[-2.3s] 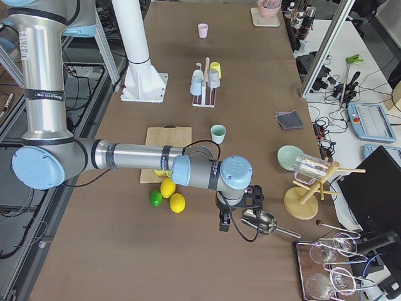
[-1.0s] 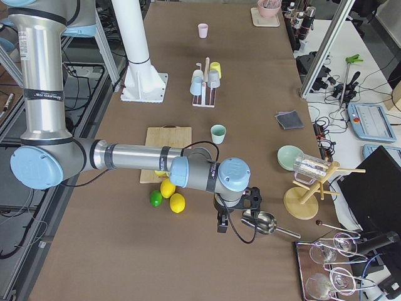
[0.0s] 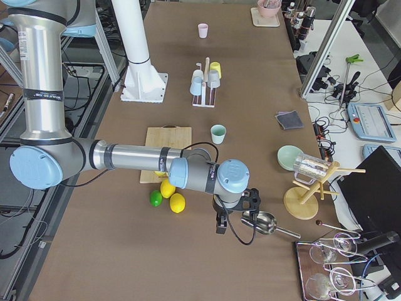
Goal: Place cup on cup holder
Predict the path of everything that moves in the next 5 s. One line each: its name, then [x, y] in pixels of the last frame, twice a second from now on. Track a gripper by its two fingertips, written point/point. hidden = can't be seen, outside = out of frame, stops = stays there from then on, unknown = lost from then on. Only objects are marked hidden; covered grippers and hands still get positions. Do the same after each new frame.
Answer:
robot's left gripper: outside outside outside outside outside outside/[227, 0] [229, 4]/[218, 10] [221, 16]/[209, 19] [213, 27]/[202, 28] [207, 33]/[196, 32] [205, 32]/[194, 31]
robot's right gripper: [221, 203]/[220, 227] [220, 204]/[218, 228] [221, 203]/[219, 227] [221, 202]/[219, 226] [221, 201]/[219, 225] [222, 201]/[220, 224] [222, 202]/[220, 226] [222, 205]/[221, 229] [229, 200]/[229, 223] [231, 191]/[233, 213] [234, 178]/[238, 199]

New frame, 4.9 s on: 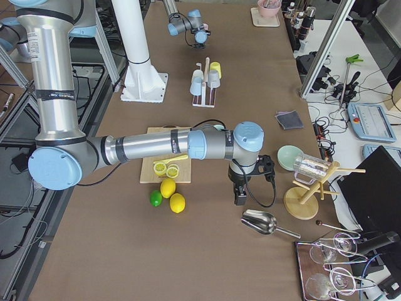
robot's right gripper: [234, 180]/[237, 202] [236, 169]/[241, 189] [237, 157]/[245, 174] [234, 146]/[243, 161] [236, 128]/[247, 141] [232, 110]/[241, 122] [224, 113]/[233, 123] [225, 117]/[235, 127] [223, 120]/[233, 129] [223, 119]/[234, 128] [219, 120]/[231, 129]

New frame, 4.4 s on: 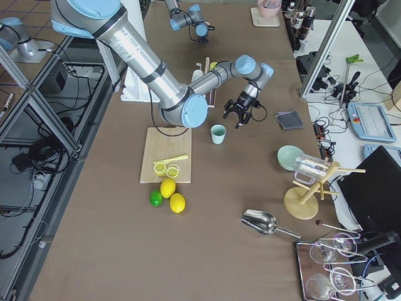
mint green cup: [218, 134] [218, 134] [218, 134] [218, 134] [218, 134] [218, 134] [218, 134] [219, 134] [220, 135] [224, 130] [228, 123]
pink cup: [204, 29] [204, 29] [204, 29] hidden hidden hidden hidden [235, 14] stops
robot's left gripper: [209, 28]/[199, 28] [210, 28]/[199, 28] [209, 28]/[200, 28] [208, 28]/[201, 28] [213, 25]/[205, 25] [222, 23]/[213, 23] [232, 20]/[223, 22] [238, 13]/[230, 17] [240, 15]/[231, 20] [242, 15]/[234, 21] [246, 17]/[238, 23]
robot's right gripper: [223, 119]/[234, 129] [220, 120]/[231, 129] [217, 122]/[229, 130] [215, 125]/[227, 133] [216, 128]/[228, 136] [214, 130]/[227, 137] [212, 132]/[225, 139] [212, 133]/[225, 141] [213, 136]/[224, 142] [215, 134]/[225, 140] [216, 131]/[227, 137]

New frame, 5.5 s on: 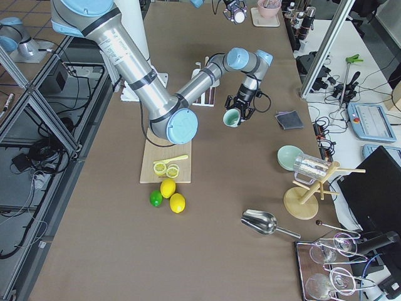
mint green cup: [232, 117] [238, 105] [241, 94] hidden hidden hidden hidden hidden hidden hidden [217, 67]
pink cup: [238, 16] [225, 18] [208, 20] [198, 28] [196, 38] [194, 46] [192, 54] [193, 57] [193, 58] stops
robot's left gripper: [245, 19]/[236, 25] [233, 20]/[222, 25] [212, 25]/[200, 26] [202, 30]/[190, 30] [202, 45]/[191, 45] [201, 54]/[190, 54] [197, 59]/[186, 60] [197, 60]/[187, 62] [198, 61]/[188, 62] stops
robot's right gripper: [226, 118]/[237, 125] [235, 100]/[246, 108] [239, 89]/[249, 97] [241, 80]/[252, 87] [242, 83]/[252, 89] [241, 86]/[251, 92] [235, 83]/[245, 88] [232, 72]/[243, 77] [227, 68]/[238, 72] [220, 69]/[231, 72] [213, 66]/[224, 68]

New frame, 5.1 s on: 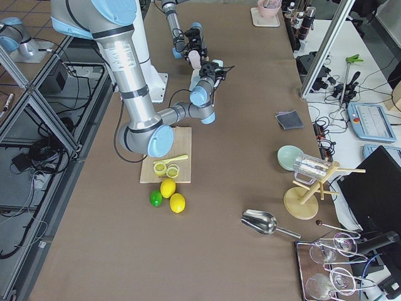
mint green cup: [217, 67] [215, 69] [214, 72] [213, 75] [213, 80] [212, 84] stops
pink cup: [195, 60] [196, 63] [196, 66] stops
robot's left gripper: [200, 63]/[189, 65] [200, 63]/[190, 65] [202, 62]/[188, 65] [202, 61]/[188, 64] [206, 57]/[191, 60] [217, 54]/[203, 57] [233, 48]/[219, 53] [242, 39]/[230, 46] [241, 29]/[232, 37] [236, 25]/[230, 33] [233, 11]/[230, 19]
robot's right gripper: [212, 66]/[223, 68] [209, 68]/[220, 70] [208, 70]/[219, 72] [207, 72]/[218, 74] [205, 72]/[219, 75] [205, 73]/[220, 76] [206, 83]/[222, 86] [209, 100]/[225, 106] [212, 119]/[226, 131] [214, 142]/[222, 159] [212, 167]/[212, 186]

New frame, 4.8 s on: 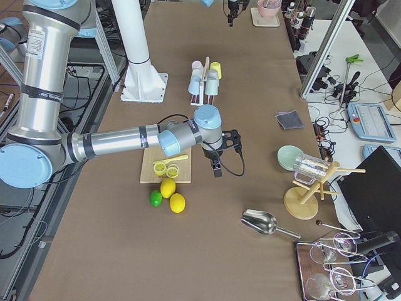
robot's left gripper: [234, 19]/[230, 27] [230, 3]/[229, 9] outside outside outside stops
robot's right gripper: [214, 157]/[218, 175] [207, 179]/[204, 199] [199, 192]/[190, 213] [202, 190]/[191, 211] [201, 190]/[191, 211] [202, 189]/[192, 210] [202, 189]/[193, 211] [202, 191]/[192, 212] [202, 192]/[192, 213] [202, 192]/[191, 213] [206, 193]/[197, 214]

